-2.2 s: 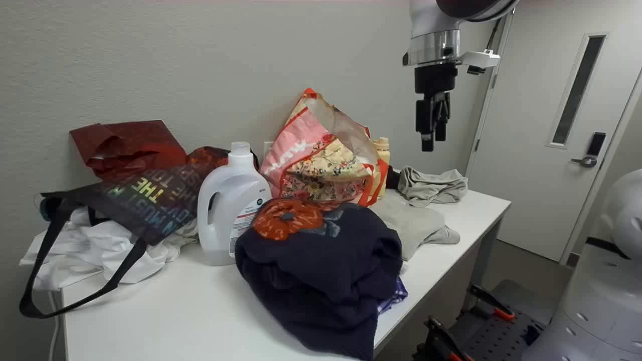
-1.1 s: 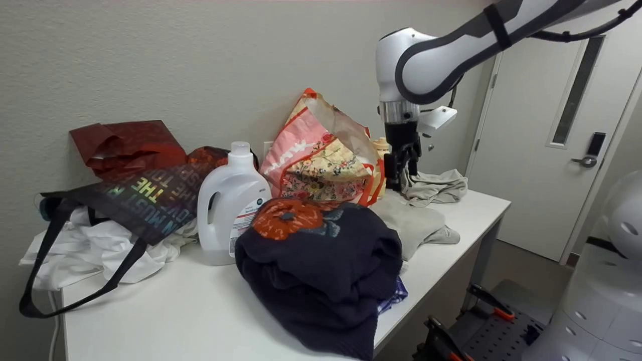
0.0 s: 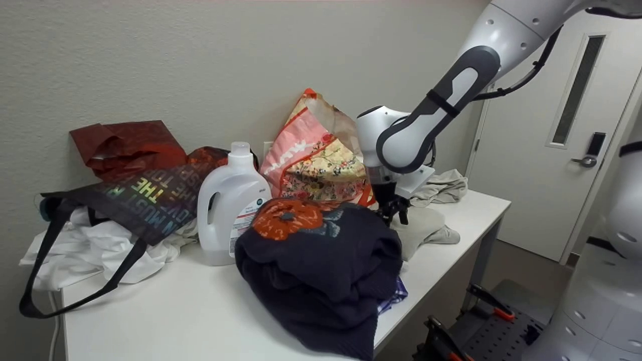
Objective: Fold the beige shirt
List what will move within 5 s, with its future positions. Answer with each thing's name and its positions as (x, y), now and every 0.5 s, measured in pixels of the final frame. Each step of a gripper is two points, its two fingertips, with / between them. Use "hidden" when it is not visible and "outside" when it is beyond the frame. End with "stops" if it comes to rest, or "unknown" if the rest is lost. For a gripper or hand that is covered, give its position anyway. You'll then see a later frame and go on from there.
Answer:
beige shirt: (410, 223) (410, 223) (411, 222) (412, 222) (412, 222) (415, 222) (417, 223) (420, 221) (421, 216) stops
gripper: (403, 224)/(388, 240) (402, 228)/(387, 245) (396, 231)/(381, 248) (392, 234)/(384, 243) (390, 227)/(387, 230) (395, 216)/(392, 218) (409, 222)/(406, 222) (418, 220)/(415, 220) (425, 212)/(421, 211) (427, 208)/(424, 205) (424, 213)/(421, 211)

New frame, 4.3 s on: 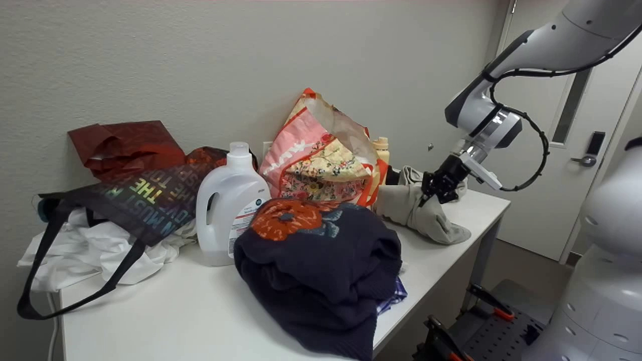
beige shirt: (421, 214) (420, 214) (419, 214) (418, 214) (417, 208) (422, 206) (426, 204) (429, 203) (432, 204) stops
gripper: (425, 209)/(422, 207) (430, 210)/(427, 207) (422, 214)/(419, 211) (413, 213)/(410, 210) (410, 199)/(407, 197) (431, 196)/(428, 193) (439, 195)/(437, 192) (439, 198)/(438, 196) (446, 208)/(443, 205) (454, 218)/(442, 205) (462, 214)/(444, 200)

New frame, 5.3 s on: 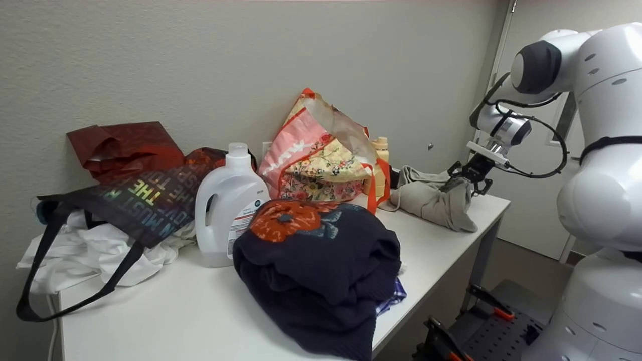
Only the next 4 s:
gripper: (468, 201)/(448, 188) (467, 167)/(447, 154) (458, 153)/(435, 142) (445, 163)/(422, 153) (445, 185)/(422, 176) (455, 202)/(431, 194) (459, 211)/(435, 202) (458, 210)/(435, 202) (458, 193)/(435, 184)

